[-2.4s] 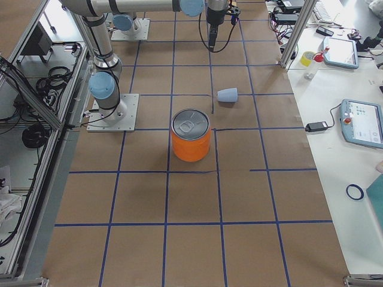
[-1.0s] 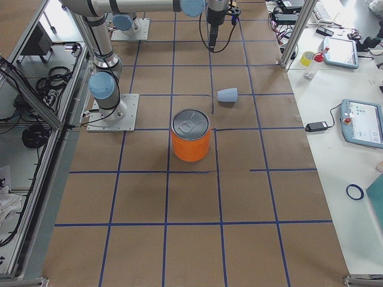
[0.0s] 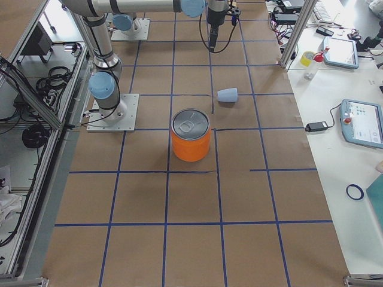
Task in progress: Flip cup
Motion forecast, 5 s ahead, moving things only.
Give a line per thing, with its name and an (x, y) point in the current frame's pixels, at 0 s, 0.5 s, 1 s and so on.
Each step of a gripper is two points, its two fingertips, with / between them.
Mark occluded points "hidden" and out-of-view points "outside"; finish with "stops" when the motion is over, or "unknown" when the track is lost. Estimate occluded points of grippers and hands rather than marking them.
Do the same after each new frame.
light blue cup: (227, 95) (227, 95) (227, 95) (227, 95) (227, 95) (227, 96) (228, 95) (229, 94) (230, 93) (226, 82) (222, 70)
robot's right gripper: (213, 40)/(212, 51) (224, 47)/(223, 58) (232, 64)/(231, 75) (228, 82)/(227, 93) (227, 89)/(227, 100) (228, 90)/(228, 101) (229, 91)/(229, 102) (229, 94)/(229, 101) (232, 93)/(232, 97) (231, 84)/(232, 87) (223, 68)/(225, 70)

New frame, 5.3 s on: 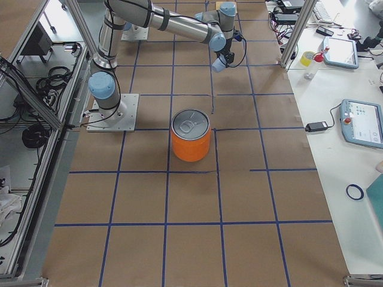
light blue cup: (220, 64) (219, 59) (217, 56) (215, 56) stops
robot's right gripper: (221, 64)/(224, 66) (218, 60)/(222, 61) (214, 56)/(218, 56) (213, 56)/(216, 56) (212, 58)/(215, 58) (209, 59)/(217, 58) (208, 52)/(221, 51) (214, 39)/(228, 37) (216, 30)/(231, 31) (217, 31)/(229, 37) (210, 34)/(217, 44)

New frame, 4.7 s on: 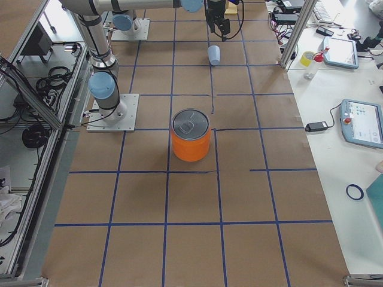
robot's left gripper: outside outside/(205, 0) (210, 12)/(213, 15) (216, 25)/(219, 25) (217, 37)/(220, 35) (216, 43)/(218, 40) (216, 46)/(218, 43) (214, 49)/(216, 45) (212, 50)/(215, 46) (212, 51)/(213, 50) (215, 48)/(215, 47)
robot's right gripper: (213, 33)/(223, 41) (210, 33)/(216, 44) (212, 32)/(216, 44) (213, 34)/(215, 46) (213, 35)/(215, 47) (214, 38)/(216, 49) stops

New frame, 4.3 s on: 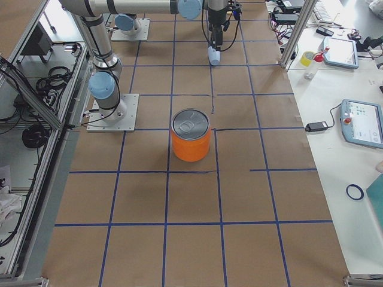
light blue cup: (214, 55) (214, 53) (216, 49) (219, 39) (221, 28) (224, 21) (225, 22) stops
robot's left gripper: (212, 51)/(214, 48) (213, 50)/(213, 49) (218, 45)/(218, 45) (217, 36)/(217, 36) (220, 24)/(220, 24) (225, 21)/(225, 21) (228, 22)/(228, 23) (227, 24)/(227, 25) (227, 21)/(228, 26) (228, 6)/(229, 14) outside

